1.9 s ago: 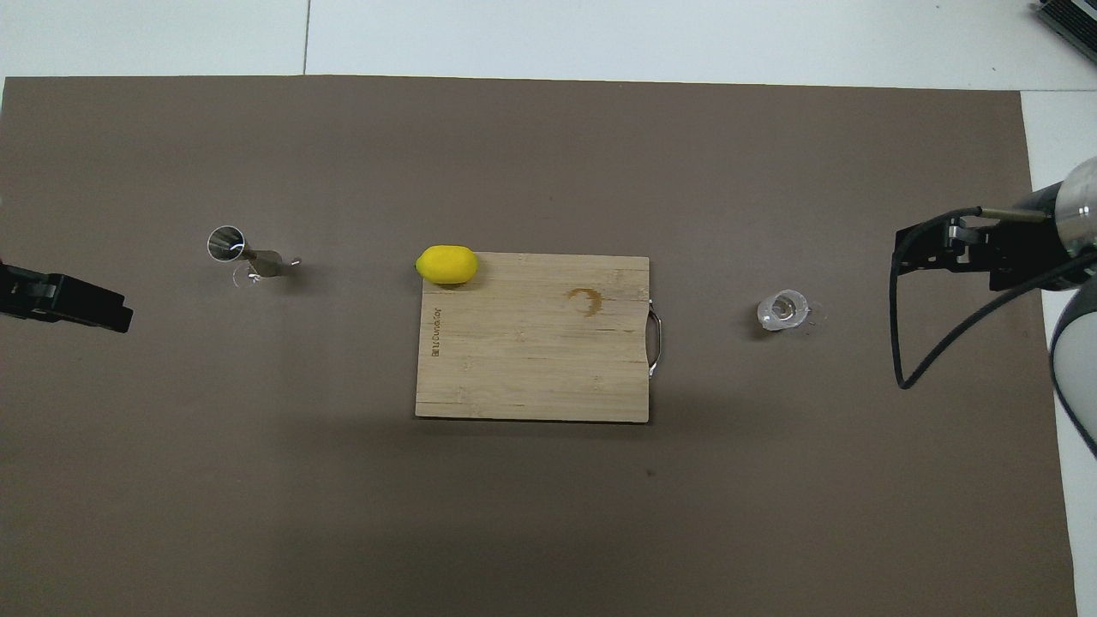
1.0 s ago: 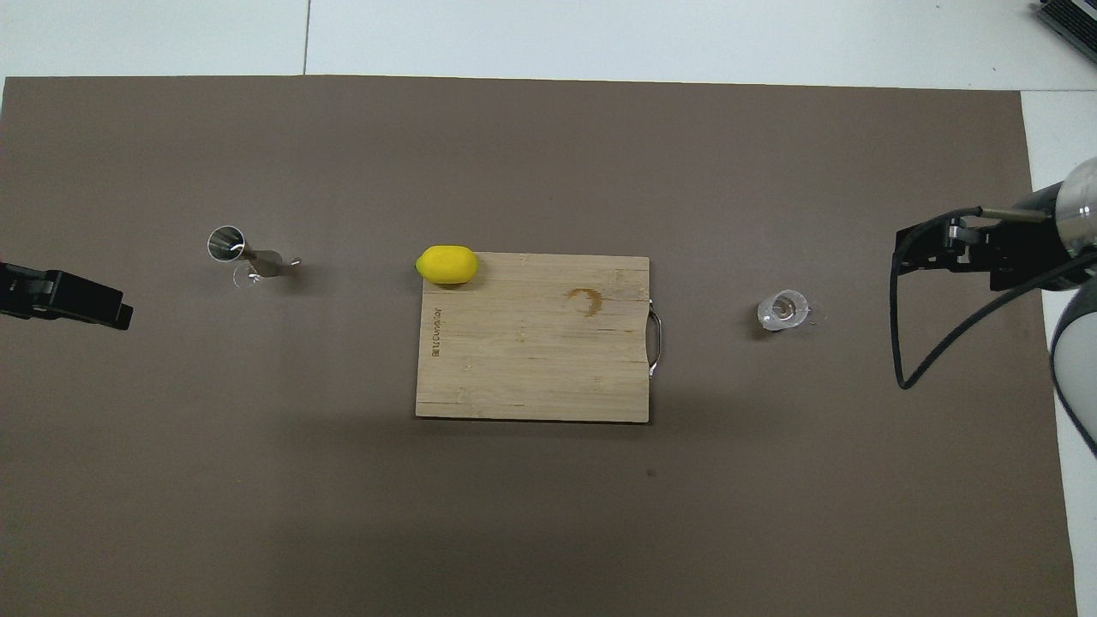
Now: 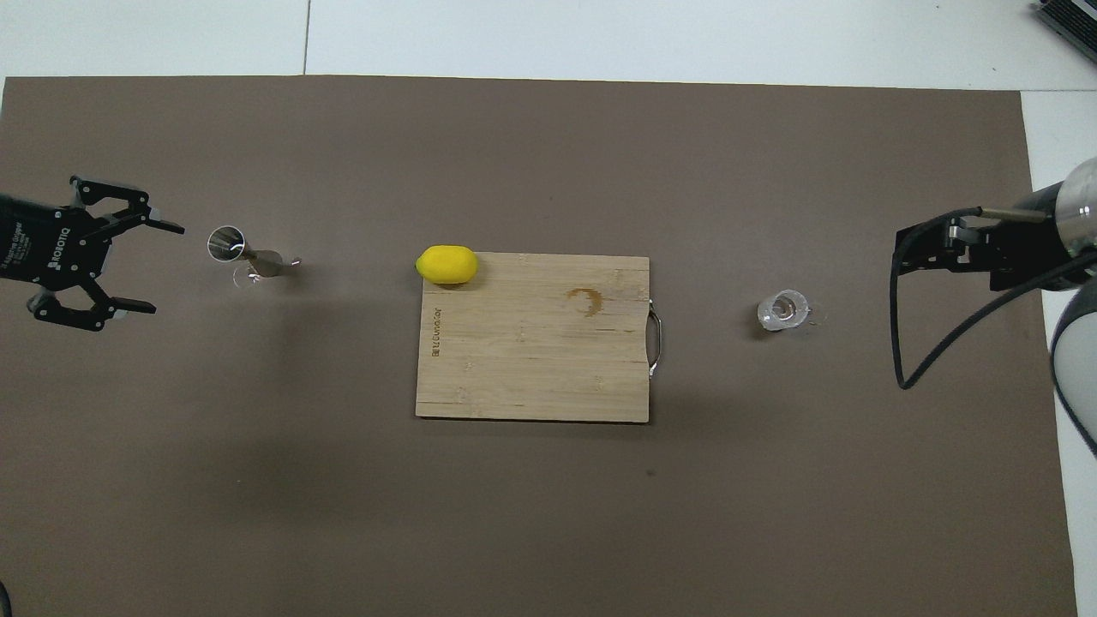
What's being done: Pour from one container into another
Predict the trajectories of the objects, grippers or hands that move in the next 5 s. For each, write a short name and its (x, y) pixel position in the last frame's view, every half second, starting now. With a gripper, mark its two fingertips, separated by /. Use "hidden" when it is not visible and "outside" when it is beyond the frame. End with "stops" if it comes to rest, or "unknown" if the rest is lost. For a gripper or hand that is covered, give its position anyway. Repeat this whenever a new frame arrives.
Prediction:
metal jigger: (243, 252) (243, 252) (243, 252) (243, 252) (243, 252) (243, 252) (245, 252) (285, 236) (334, 220) (472, 257) (588, 297)
robot's left gripper: (174, 222)/(161, 297) (169, 220)/(198, 285) (175, 233)/(214, 285) (196, 233)/(239, 279) (202, 230)/(246, 271) (209, 230)/(249, 267) (216, 232)/(244, 256) (219, 215)/(243, 237) (329, 200)/(347, 231) (477, 239)/(491, 273) (579, 277)/(596, 309)

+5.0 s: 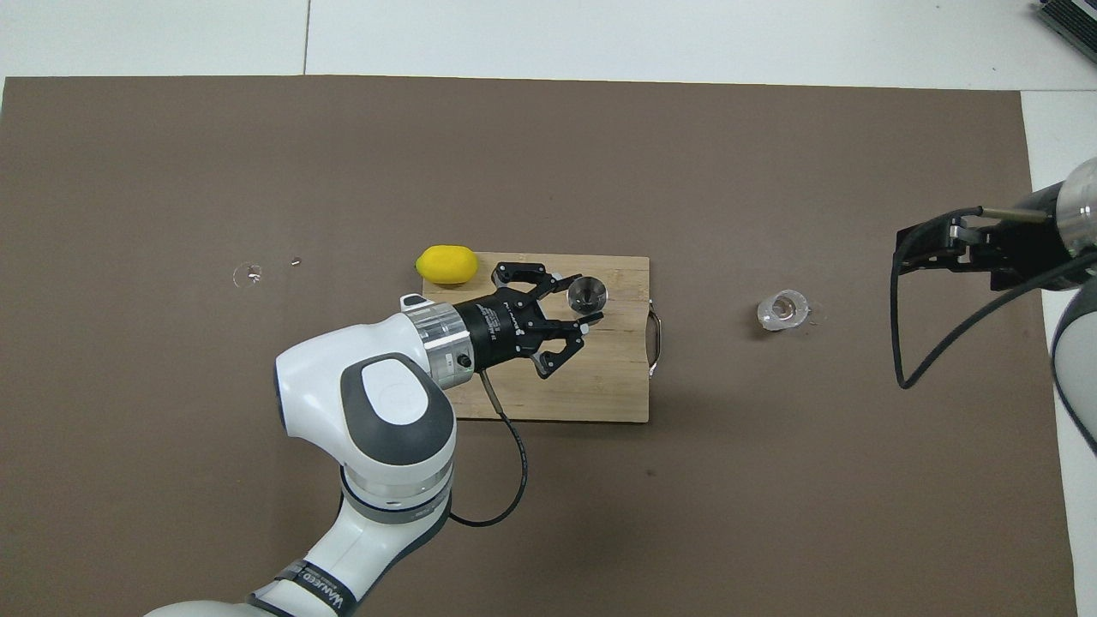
small clear glass: (782, 312) (782, 312) (782, 312) (782, 312) (782, 312) (782, 312) (782, 312) (782, 312) (782, 311) (783, 308) (761, 289)
robot's left gripper: (578, 277)/(596, 309) (598, 281)/(614, 312) (598, 281)/(615, 312) (592, 277)/(620, 329) (589, 254)/(622, 317) (511, 184)/(542, 258) (377, 114)/(399, 194) (280, 102)/(276, 181) (209, 177)/(154, 228) (144, 289)/(53, 296) (132, 302)/(35, 302)
robot's right gripper: (988, 279)/(897, 265) (1002, 281)/(911, 264) (990, 292)/(902, 261) (904, 312)/(848, 248) (846, 310)/(825, 242) (818, 324)/(810, 261) (817, 331)/(811, 272) (798, 335)/(793, 277) (782, 341)/(776, 285) (772, 325)/(770, 294) (758, 305)/(756, 272)

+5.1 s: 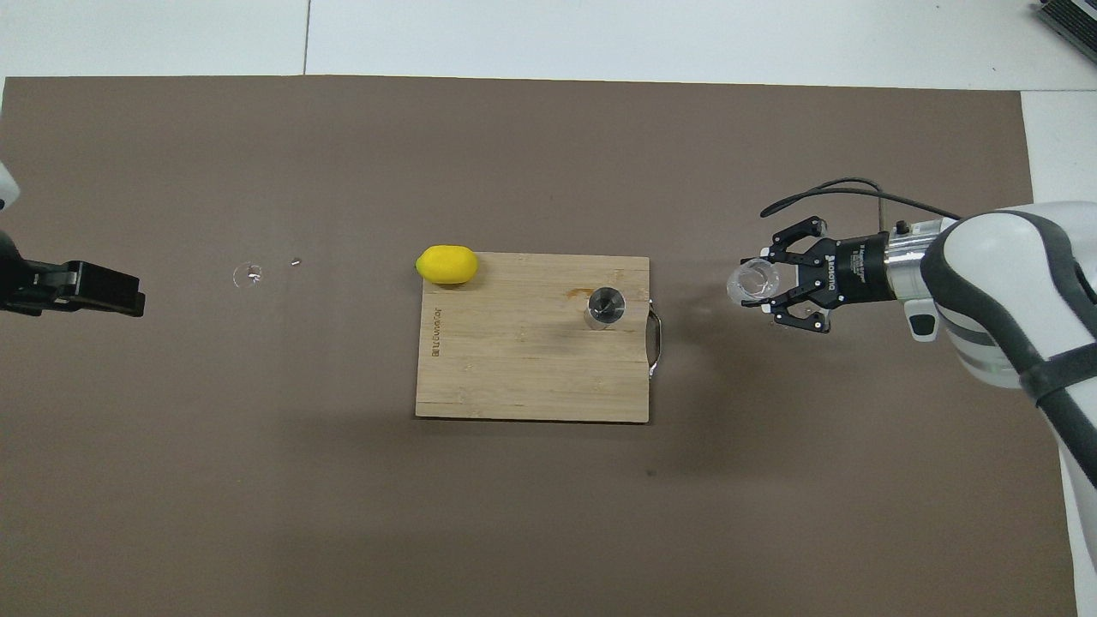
small clear glass: (752, 283) (705, 278) (674, 278) (651, 276) (635, 285) hidden hidden (634, 298) (646, 286) (688, 284) (748, 296)
robot's right gripper: (742, 301)/(741, 267) (697, 299)/(695, 264) (672, 299)/(669, 263) (647, 298)/(644, 261) (646, 300)/(638, 264) (654, 304)/(641, 270) (649, 306)/(635, 271) (647, 308)/(636, 273) (652, 305)/(646, 269) (691, 304)/(687, 270) (745, 315)/(741, 282)

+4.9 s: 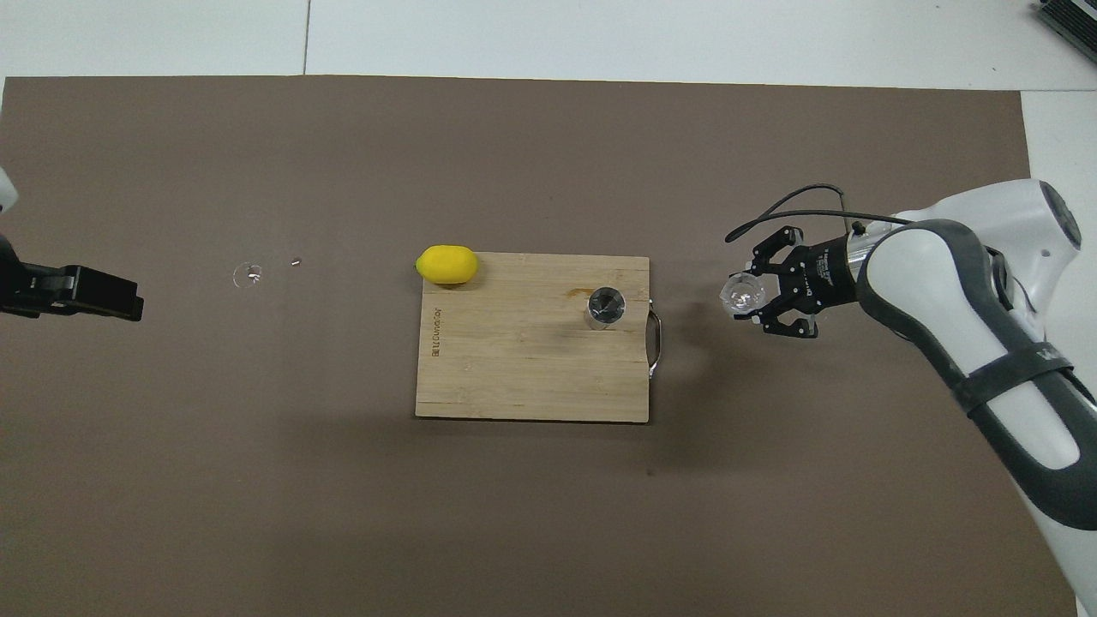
small clear glass: (742, 295) (778, 305) (782, 312) stops
robot's right gripper: (737, 314)/(733, 281) (771, 322)/(767, 290) (773, 330)/(769, 297) (816, 336)/(813, 277) (835, 340)/(807, 282) (819, 326)/(759, 298) (890, 293)/(814, 276) (987, 290)/(902, 269) (994, 292)/(903, 278) (995, 294)/(903, 285) (989, 295)/(898, 288)

